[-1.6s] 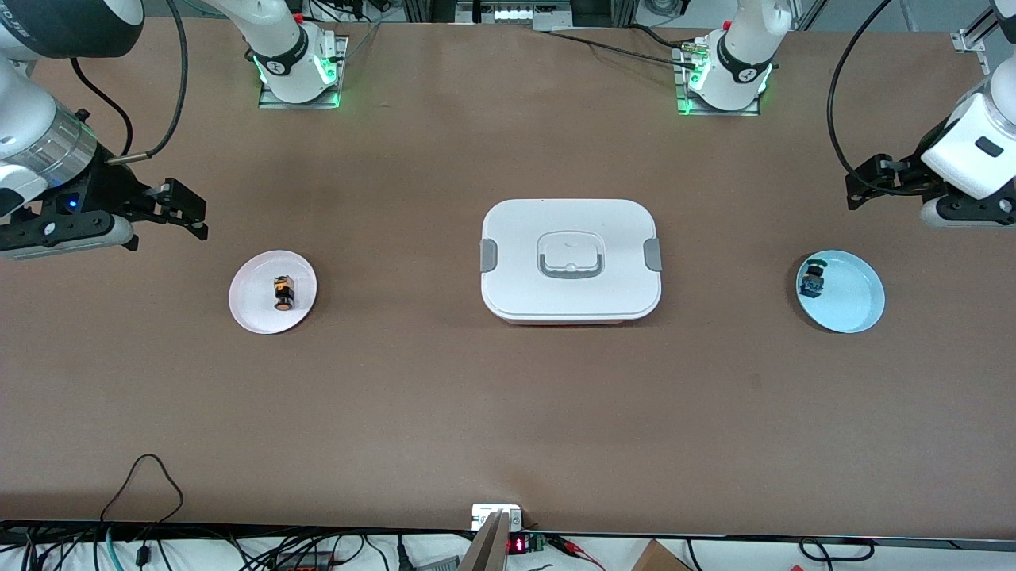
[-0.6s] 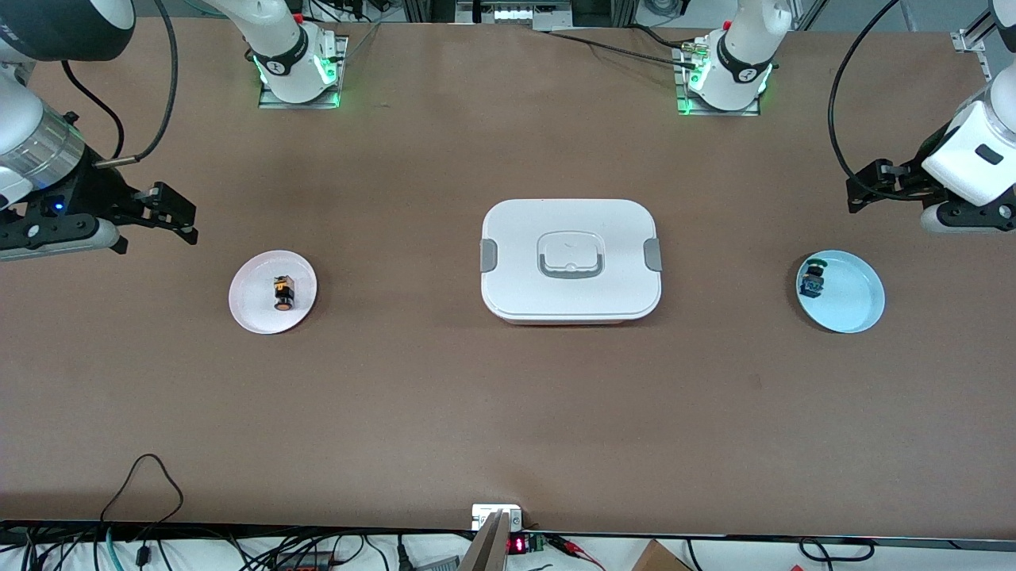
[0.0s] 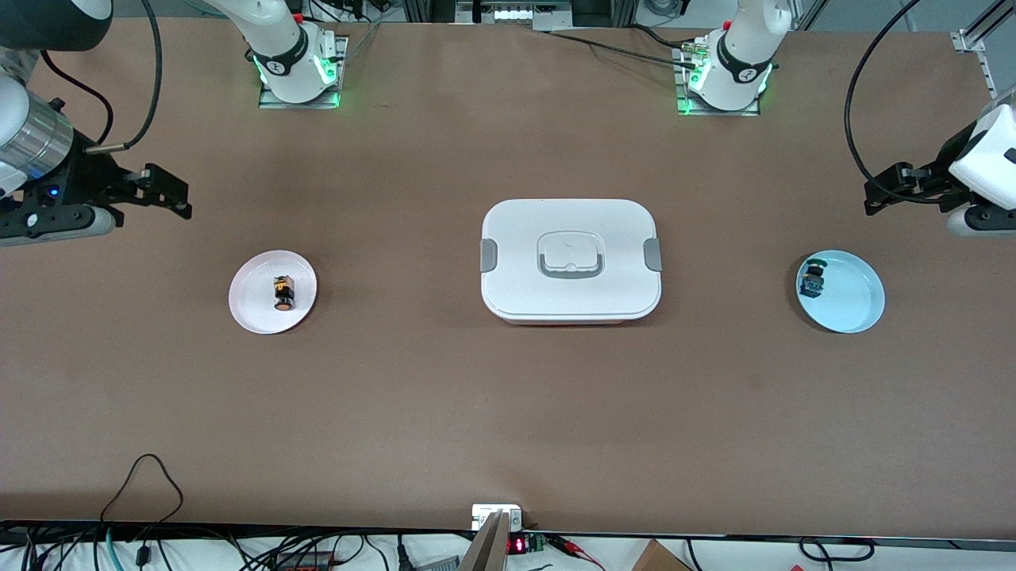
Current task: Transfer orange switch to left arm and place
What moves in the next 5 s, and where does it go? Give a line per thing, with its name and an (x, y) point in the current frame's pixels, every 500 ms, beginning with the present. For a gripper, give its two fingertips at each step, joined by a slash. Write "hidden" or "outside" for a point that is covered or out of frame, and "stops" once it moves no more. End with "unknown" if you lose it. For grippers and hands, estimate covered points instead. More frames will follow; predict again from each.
robot's right gripper: (124, 221)/(186, 214) (158, 215)/(216, 206) (212, 226)/(264, 213) (200, 241)/(251, 226) (220, 254)/(250, 214) (235, 262)/(242, 217) (247, 278)/(249, 235) (266, 299)/(265, 260) (271, 305)/(271, 267) (274, 307)/(269, 269) (287, 303)/(273, 269)

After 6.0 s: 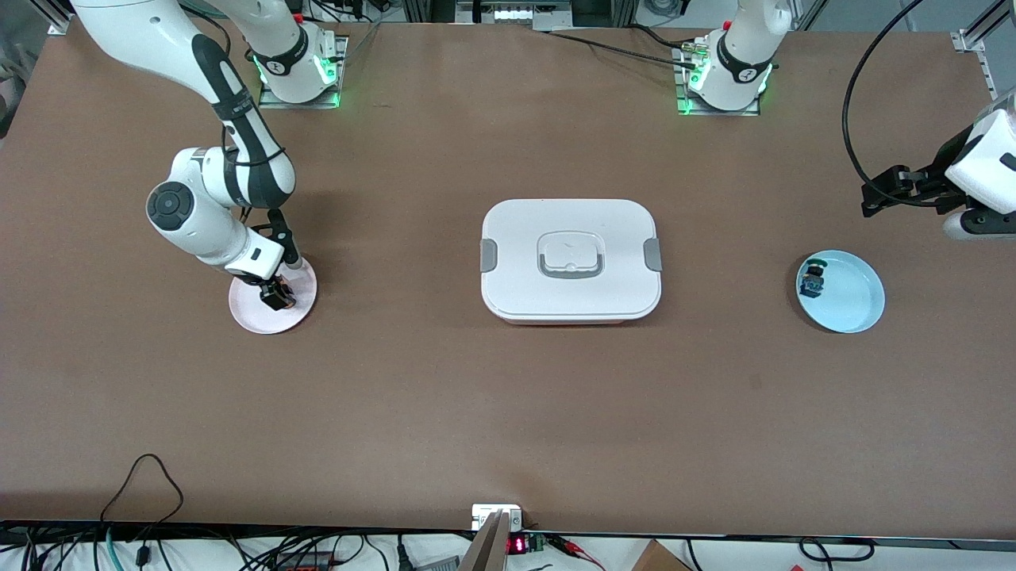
orange and black switch: (284, 295) (284, 295) (284, 295) (284, 295) (282, 295) (279, 297) (265, 298) (223, 279) (189, 250) (221, 246) (291, 245)
robot's right gripper: (286, 302)/(273, 267) (293, 300)/(281, 266) (293, 305)/(280, 272) (290, 305)/(276, 272) (289, 306)/(275, 274) (288, 306)/(277, 281) (275, 315)/(264, 289) (227, 292)/(217, 259) (178, 267)/(177, 227) (229, 264)/(228, 225) (300, 264)/(297, 224)

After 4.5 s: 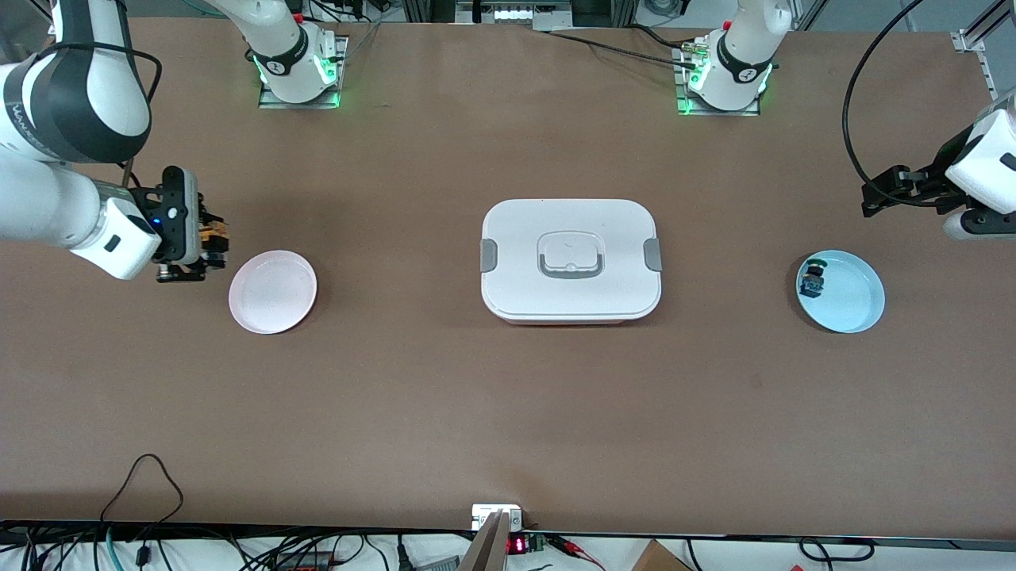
orange and black switch: (214, 246) (285, 246) (351, 239) (427, 225) (506, 213) (562, 202) stops
robot's left gripper: (867, 211)/(934, 209) (867, 211)/(934, 209) (867, 210)/(934, 209) (861, 208)/(928, 207) (822, 184)/(879, 188) (780, 149)/(824, 161) (709, 109)/(727, 139) (633, 168)/(623, 189) (571, 175)/(563, 193) (571, 185)/(565, 198) (566, 194)/(562, 201)
robot's right gripper: (222, 264)/(221, 225) (295, 264)/(292, 225) (359, 261)/(352, 221) (437, 244)/(428, 202) (521, 236)/(517, 192) (576, 223)/(576, 178) stops

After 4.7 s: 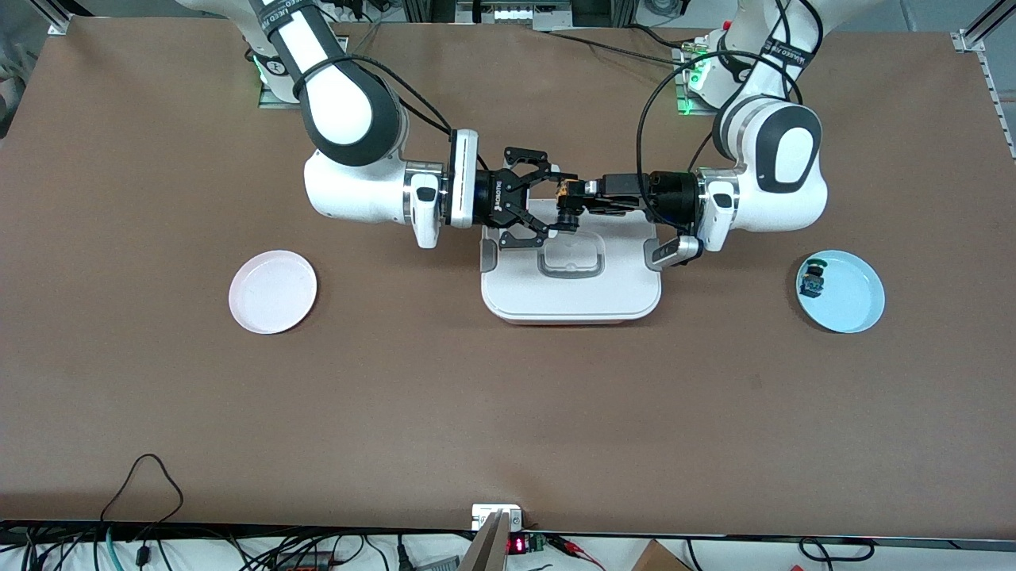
orange and black switch: (568, 205) (569, 206) (570, 208) (610, 220) (660, 235) (768, 243) (840, 278) (851, 289) (848, 291) stops
robot's left gripper: (569, 190)/(563, 200) (566, 194)/(562, 201) (566, 196)/(562, 203) (589, 201)/(590, 211) (660, 215)/(667, 227) (775, 225)/(786, 238) (866, 274)/(870, 288) (858, 281)/(861, 296) (854, 282)/(857, 296) (851, 287)/(854, 301) (850, 280)/(856, 307)
robot's right gripper: (576, 226)/(577, 181) (575, 228)/(577, 183) (566, 236)/(569, 184) (487, 243)/(482, 179) (366, 229)/(356, 164) (299, 226)/(289, 162) (180, 208)/(190, 149) (128, 188)/(174, 149) (120, 173)/(179, 144) (132, 178)/(190, 157) (125, 192)/(184, 177)

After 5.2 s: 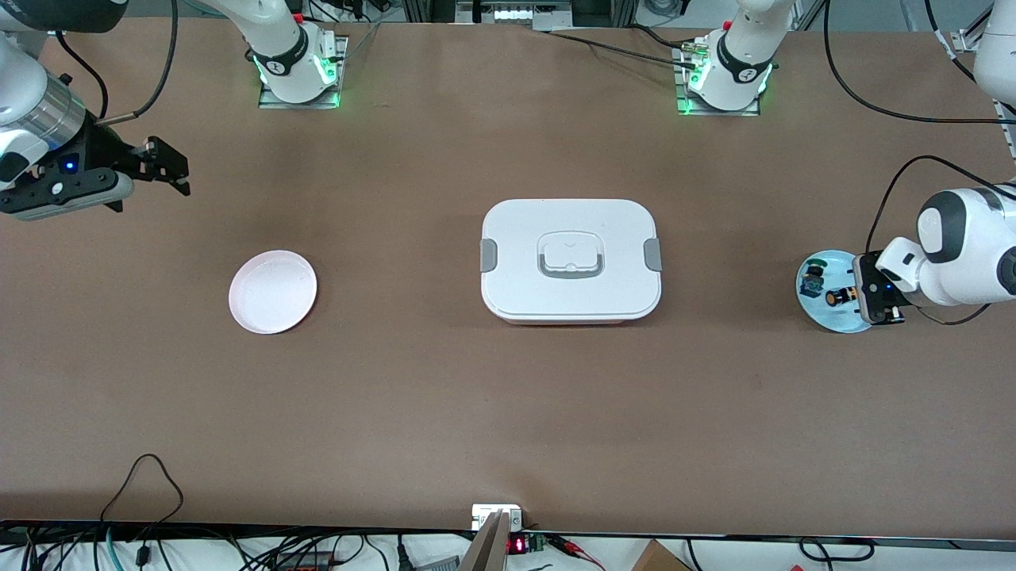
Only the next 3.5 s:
robot's left gripper: (851, 273)/(858, 308) (856, 246)/(871, 290) (839, 218)/(881, 255) (858, 232)/(919, 259) (839, 207)/(904, 211) (841, 194)/(906, 196) stops

